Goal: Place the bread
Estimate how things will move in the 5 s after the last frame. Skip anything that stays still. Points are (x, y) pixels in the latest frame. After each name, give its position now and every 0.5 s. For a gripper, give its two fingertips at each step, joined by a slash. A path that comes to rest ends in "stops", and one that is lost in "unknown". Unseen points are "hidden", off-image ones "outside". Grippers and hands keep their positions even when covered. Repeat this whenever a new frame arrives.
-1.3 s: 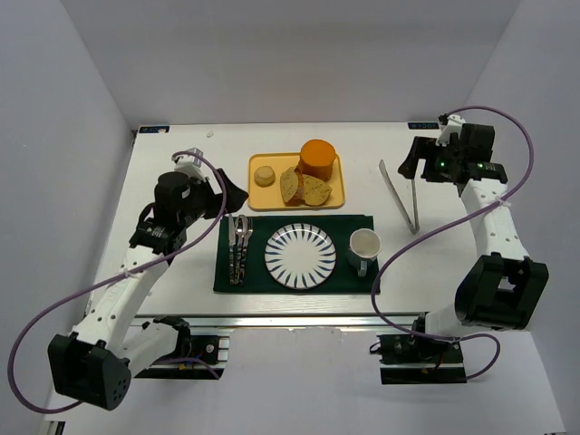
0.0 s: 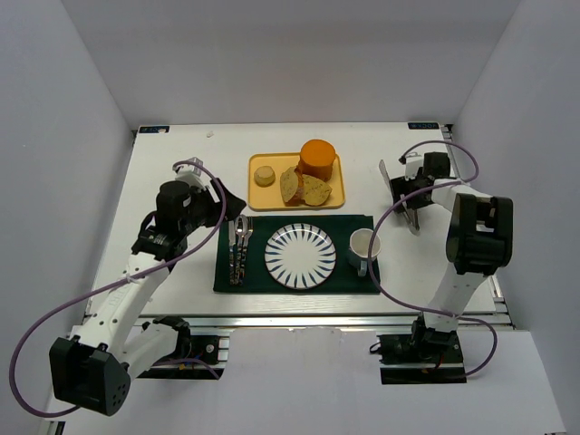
metal tongs: (404, 197) (394, 172) (365, 161) (325, 174) (326, 189) (329, 195) (327, 195) (331, 210) (341, 245) (344, 236) (380, 206)
bread slice: (291, 185) (291, 185) (291, 185) (291, 185) (292, 185) (289, 186) (280, 186) (277, 203) (287, 247) (291, 256) (294, 256)
robot's left gripper: (225, 206)/(244, 202) (222, 207)/(241, 202) (222, 207)/(241, 203) (218, 208)/(238, 204) (218, 212)/(237, 208) (217, 214)/(236, 210) stops
robot's right gripper: (395, 208)/(417, 202) (400, 201)/(403, 200) (353, 164)/(363, 157) (329, 184)/(337, 176) (329, 200)/(337, 193) (331, 204)/(335, 201) (330, 198)/(332, 196) (344, 229)/(346, 226) (349, 256)/(350, 253) (348, 257)/(353, 246) (384, 196)/(388, 195)

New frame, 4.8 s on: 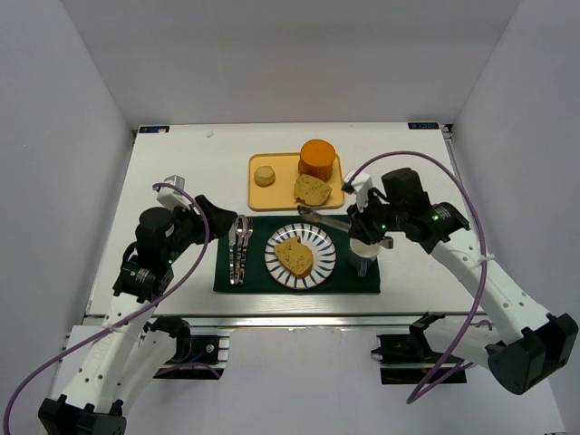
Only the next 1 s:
metal tongs: (344, 226) (412, 193) (407, 224)
robot's right gripper: (349, 233)/(352, 229) (413, 210)/(417, 209) (401, 231)/(424, 230)

